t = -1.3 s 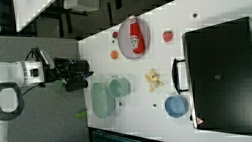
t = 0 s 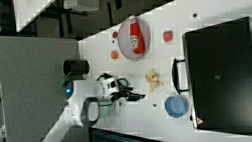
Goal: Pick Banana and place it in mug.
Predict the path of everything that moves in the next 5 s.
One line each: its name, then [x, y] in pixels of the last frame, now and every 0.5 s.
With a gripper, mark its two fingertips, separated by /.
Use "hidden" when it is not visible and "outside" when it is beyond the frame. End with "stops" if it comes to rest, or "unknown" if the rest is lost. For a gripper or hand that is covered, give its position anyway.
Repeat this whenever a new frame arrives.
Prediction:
peeled yellow toy banana: [153, 80] [153, 80] [153, 80] [150, 79] [127, 81] [104, 82] [88, 84] [93, 89] [101, 89] [111, 86] [116, 86]
black robot gripper: [145, 96]/[133, 89] [154, 88]/[142, 85] [157, 85]/[148, 83] [155, 85]/[150, 83] [134, 86]/[129, 85] [112, 88]/[107, 87] [97, 91]/[91, 89] [100, 95]/[94, 93] [106, 95]/[101, 93] [113, 92]/[109, 89] [114, 93]/[106, 87]

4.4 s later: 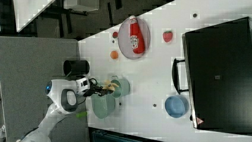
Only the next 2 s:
peeled yellow toy banana: [109, 86] [115, 86] [117, 86] stops
black robot gripper: [113, 92]/[109, 89] [114, 93]/[106, 87] [107, 92]/[98, 83] [97, 91]/[87, 79] [92, 97]/[78, 78]

